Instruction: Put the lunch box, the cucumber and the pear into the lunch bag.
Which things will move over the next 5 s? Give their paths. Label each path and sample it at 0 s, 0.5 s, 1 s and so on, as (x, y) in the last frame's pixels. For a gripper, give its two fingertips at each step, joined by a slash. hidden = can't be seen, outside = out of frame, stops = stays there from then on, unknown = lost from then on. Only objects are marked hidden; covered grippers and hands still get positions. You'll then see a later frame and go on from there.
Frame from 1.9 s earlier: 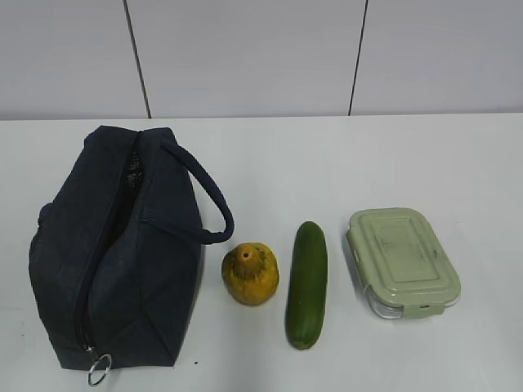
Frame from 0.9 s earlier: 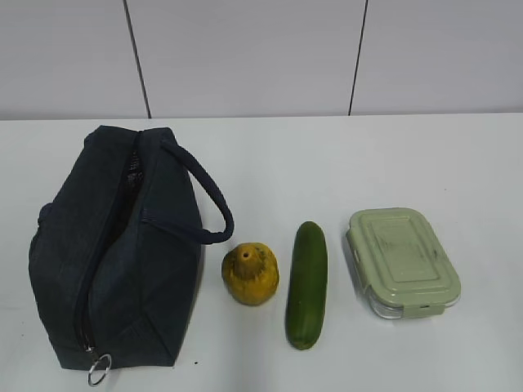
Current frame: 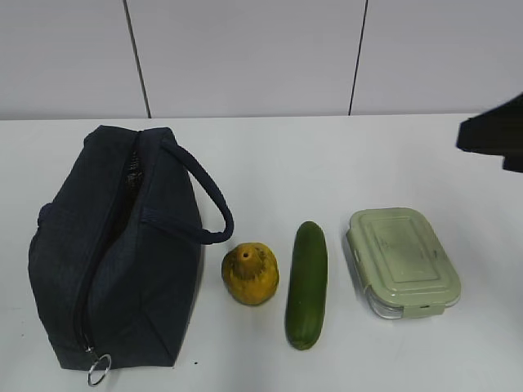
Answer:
robot's right gripper: (456, 138)/(495, 155) (394, 125)/(421, 141) (453, 123)/(466, 144) (455, 197)/(468, 210) (452, 220)/(473, 235) (448, 219)/(474, 238) (437, 211)/(460, 230) (446, 222)/(466, 236) (442, 217)/(460, 231) (444, 226)/(463, 240) (438, 225)/(461, 244)

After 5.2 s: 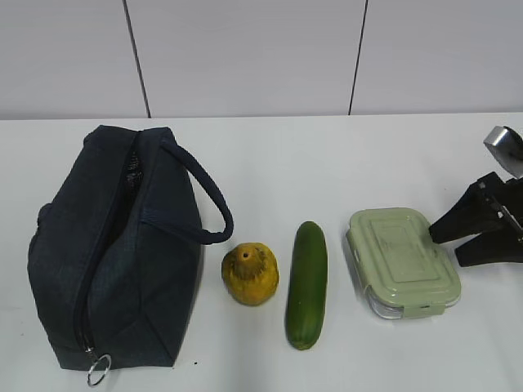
pale green lunch box: (402, 262) (400, 262) (398, 263) (396, 263) (394, 262) (393, 261) (392, 260) (391, 258) (390, 256) (389, 254) (389, 252)
robot's left gripper: outside outside outside outside outside outside outside outside outside (28, 232)/(46, 229) (61, 257)/(63, 256)
robot's right gripper: (433, 236)/(456, 256) (424, 241)/(445, 262) (415, 239)/(436, 259) (409, 252)/(429, 272) (410, 253)/(424, 268) (411, 254)/(424, 268) (409, 250)/(422, 264) (408, 248)/(421, 263) (408, 248)/(420, 262) (406, 244)/(419, 259) (406, 243)/(419, 258)

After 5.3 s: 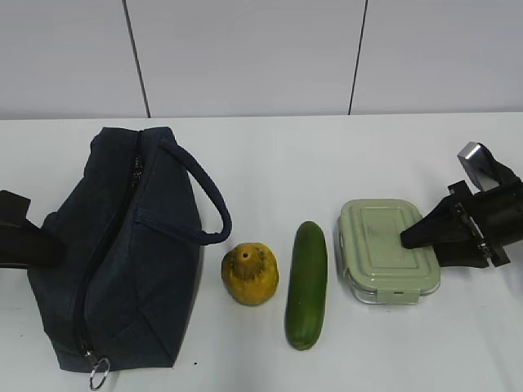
dark blue lunch bag: (119, 251) (119, 251) (121, 248) (124, 246) (126, 244) (129, 243) (132, 242) (135, 241) (138, 239) stops
pale green lunch box: (388, 251) (394, 211) (314, 158) (231, 104) (168, 81) (136, 104) (133, 137) (146, 175) (159, 214) (154, 229) (150, 236)
robot's left gripper: (62, 256)/(62, 256) (63, 255)/(63, 255) (64, 255)/(64, 255) (67, 251)/(67, 251) (77, 238)/(77, 238) (80, 233)/(80, 233) (80, 230)/(80, 230) (80, 229)/(80, 229) stops
robot's right gripper: (405, 242)/(418, 258) (410, 203)/(424, 219) (378, 162)/(391, 181) (283, 109)/(295, 131) (171, 47)/(190, 74) (150, 79)/(166, 106) (168, 162)/(187, 179) (199, 207)/(222, 217) (183, 207)/(208, 214) (161, 213)/(194, 214) (152, 172)/(190, 170)

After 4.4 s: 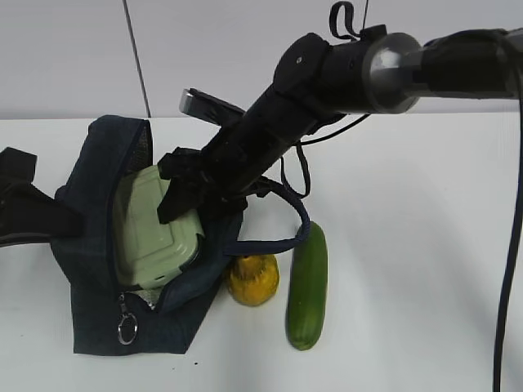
pale green lunch box: (155, 227) (150, 236) stops
green cucumber: (306, 285) (306, 285) (306, 285) (306, 285) (306, 285) (312, 286) (326, 285) (319, 219) (266, 115) (204, 116) (167, 194)
robot's right gripper: (164, 217)/(191, 219) (150, 190)/(187, 190) (208, 117)/(244, 109) (283, 136)/(322, 127) (298, 240)/(335, 230) (282, 256)/(316, 247) (296, 269)/(325, 259) (293, 210)/(318, 200) (256, 61)/(285, 55) (144, 86)/(175, 92) (130, 143)/(162, 147)

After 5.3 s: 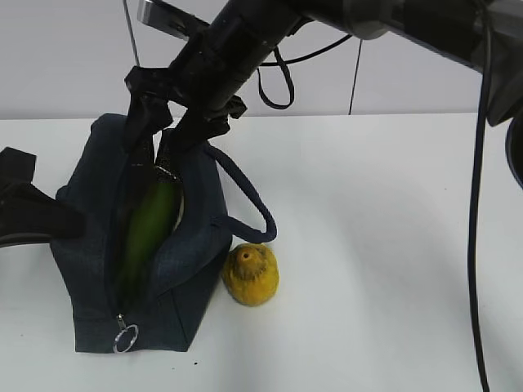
green cucumber: (146, 238) (139, 241) (131, 243) stops
robot's right gripper: (127, 144)/(169, 148) (138, 80)/(182, 81) outside (292, 104)/(337, 85) (331, 254)/(370, 219) (323, 263)/(363, 232) (276, 326)/(311, 295) (255, 318)/(284, 280) (264, 305)/(294, 267) (251, 284)/(277, 244) (234, 270)/(259, 235)

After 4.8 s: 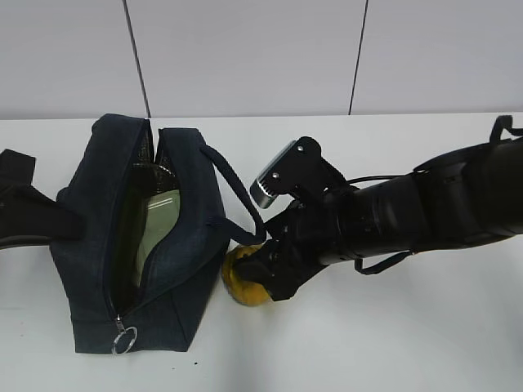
yellow pear: (250, 274) (250, 273) (259, 265) (287, 243) (283, 212) (202, 171) (151, 161) (151, 207) (160, 221) (165, 217) (165, 222)
robot's right gripper: (238, 273)/(264, 236) (238, 269)/(258, 241) (243, 261)/(254, 246) (279, 239)/(291, 225) (293, 192)/(306, 179) (207, 104)/(222, 86) (152, 141)/(166, 128) (147, 164)/(170, 144) (174, 129)/(205, 117) (184, 168)/(216, 162) (194, 205)/(210, 202)

